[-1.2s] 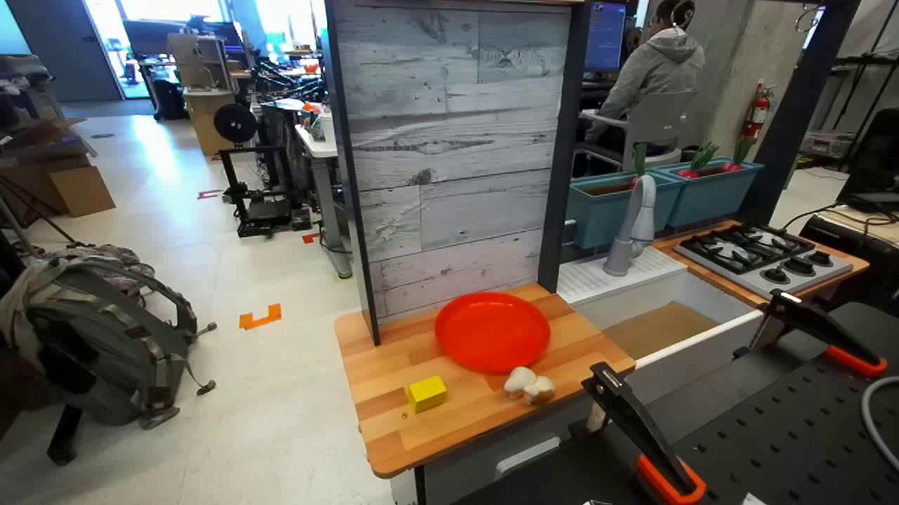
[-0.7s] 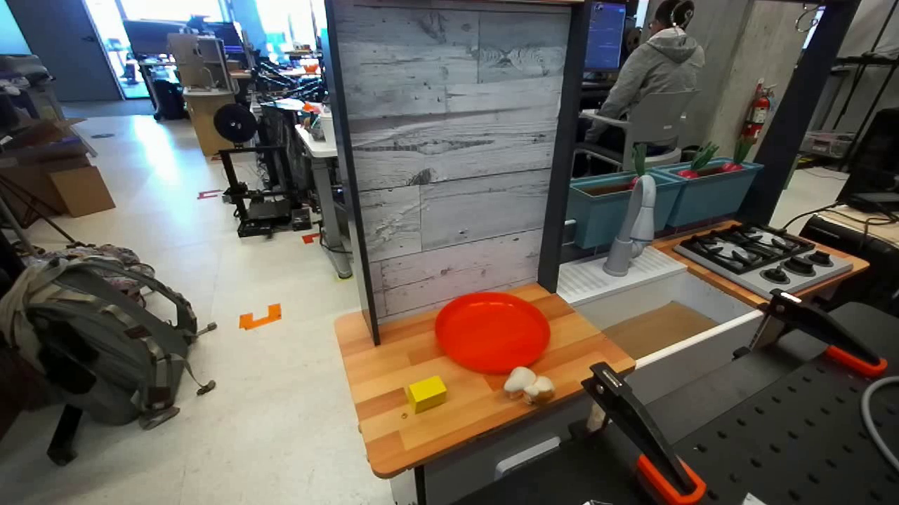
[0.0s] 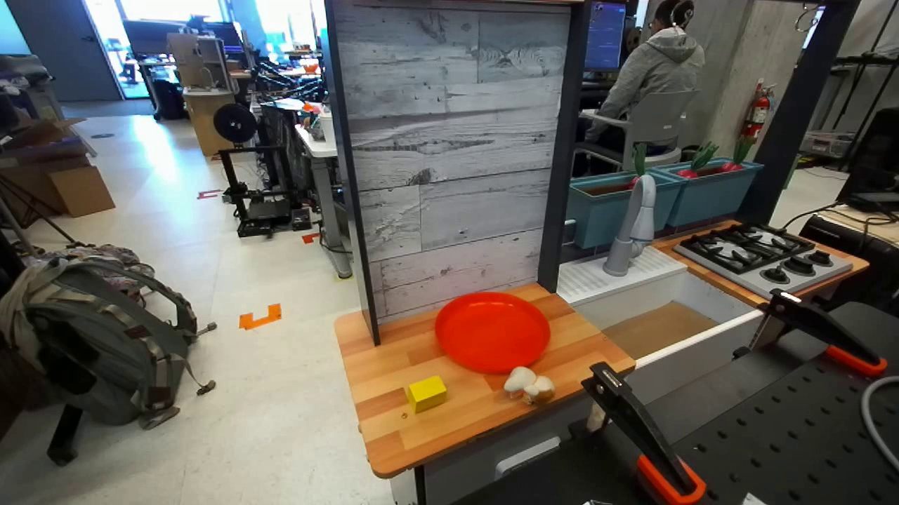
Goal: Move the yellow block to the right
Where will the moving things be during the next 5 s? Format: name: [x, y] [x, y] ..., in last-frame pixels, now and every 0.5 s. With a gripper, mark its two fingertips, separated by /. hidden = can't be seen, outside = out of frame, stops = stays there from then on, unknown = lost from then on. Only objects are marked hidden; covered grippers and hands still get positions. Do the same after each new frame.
yellow block: [426, 394] [426, 394] [426, 394] [426, 394] [426, 394] [421, 380] [416, 363] [463, 305] [543, 265] [602, 275] [612, 299]
gripper: outside [550, 176]/[483, 206] [501, 294]/[433, 318] [477, 352]/[412, 371] [456, 379]/[393, 399] [444, 398]/[412, 411] [430, 382]/[400, 394] [464, 305]/[435, 315] [556, 270]/[529, 275] [618, 280]/[593, 284] [622, 313]/[598, 318]

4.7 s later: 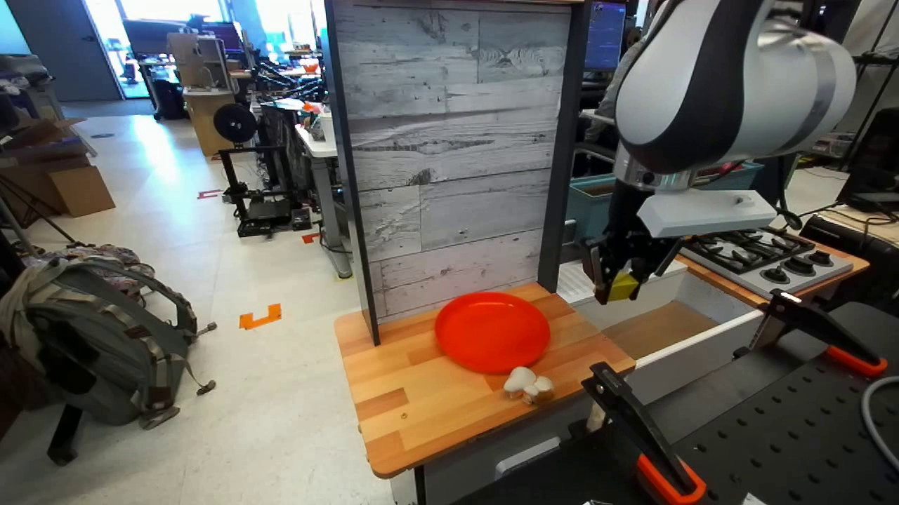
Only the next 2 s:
yellow block: [620, 286] [606, 310] [594, 318] [586, 322] [584, 324]
gripper: [628, 296]/[602, 301] [615, 320]/[591, 325] [603, 327]/[580, 332] [599, 328]/[573, 334] [599, 310]/[553, 320]

